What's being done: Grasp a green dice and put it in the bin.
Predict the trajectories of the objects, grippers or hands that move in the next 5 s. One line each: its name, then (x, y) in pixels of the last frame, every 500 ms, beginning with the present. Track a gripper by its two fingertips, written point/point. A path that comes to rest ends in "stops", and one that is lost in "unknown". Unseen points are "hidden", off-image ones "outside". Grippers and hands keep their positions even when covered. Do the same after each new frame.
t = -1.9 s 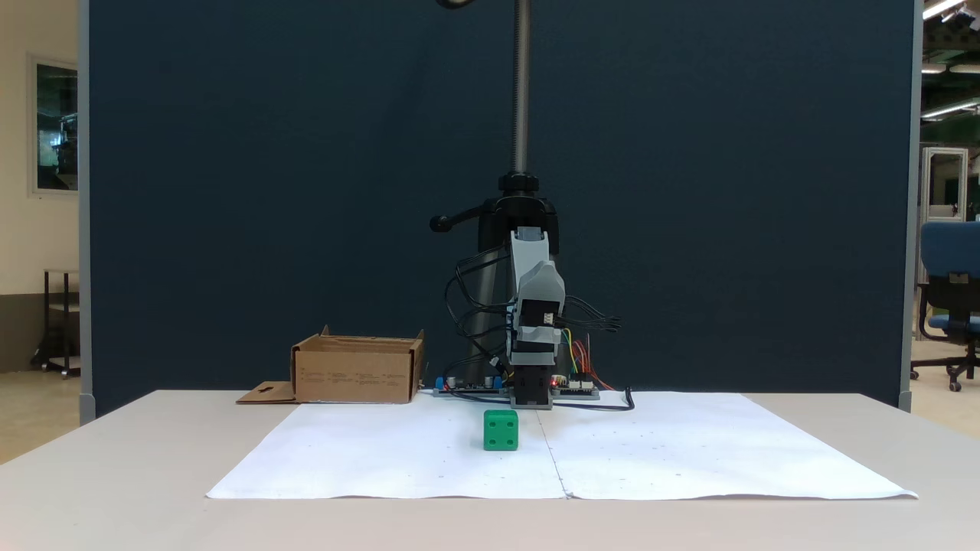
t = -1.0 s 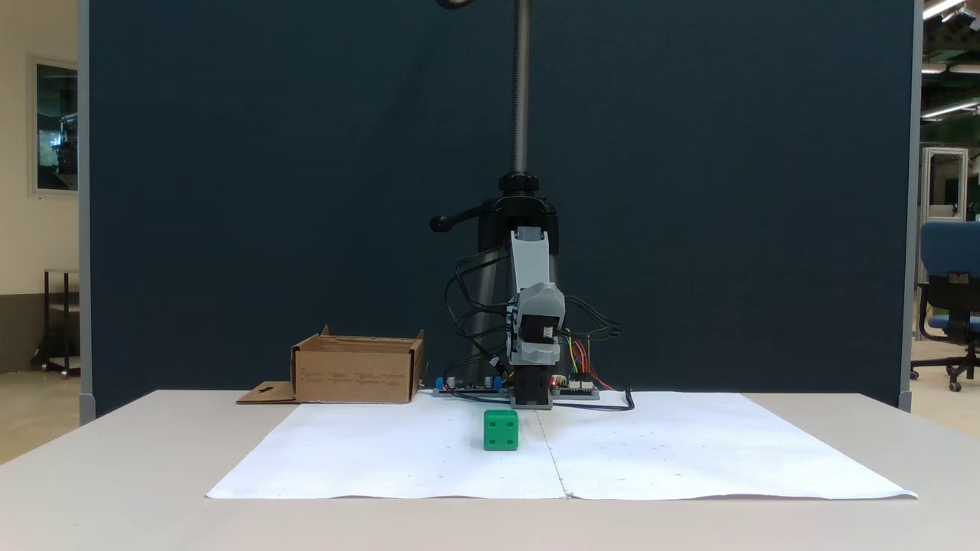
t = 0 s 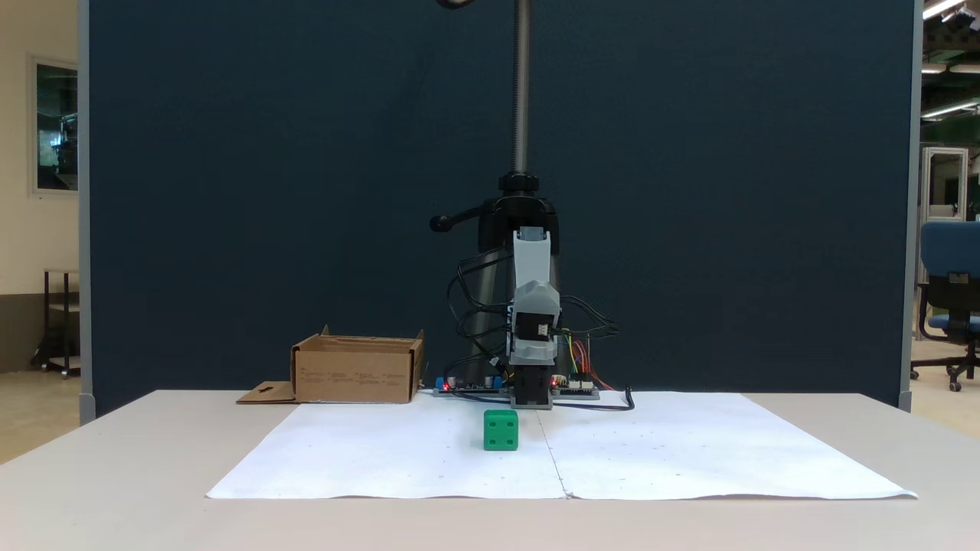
gripper: (542, 270)/(540, 318) (530, 272)/(528, 323) (543, 304)/(539, 337) (544, 370)/(539, 373) (531, 384)/(529, 384) (521, 406)/(521, 401) (513, 421)/(515, 413) (514, 436)/(514, 427) (508, 451)/(509, 439) (498, 456)/(501, 442) (497, 463)/(501, 448)

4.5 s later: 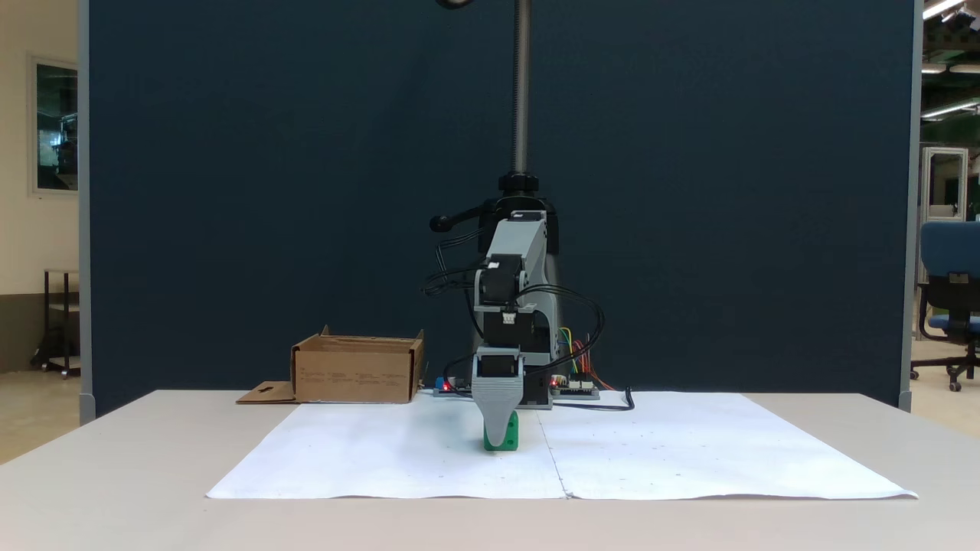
green dice: (501, 430) (501, 430) (501, 430) (483, 412) (437, 367) (392, 323) (366, 319) (344, 325) hidden hidden hidden
gripper: (498, 456)/(501, 442) (497, 463)/(501, 448) (497, 462)/(500, 451) (498, 460)/(500, 452) (488, 451)/(490, 446) (388, 347)/(406, 360) (294, 264)/(309, 281) (300, 296)/(314, 310) (316, 338)/(334, 348) (307, 320)/(336, 337) (325, 176)/(342, 216)

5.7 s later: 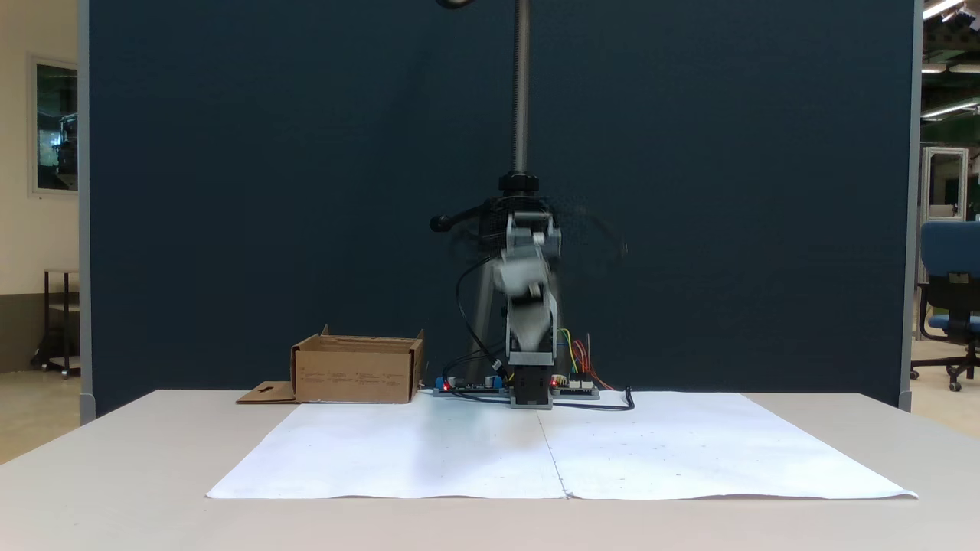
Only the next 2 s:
gripper: (522, 282)/(533, 326) (543, 339)/(544, 380) (558, 328)/(554, 375) (550, 275)/(548, 325) (546, 259)/(545, 308)

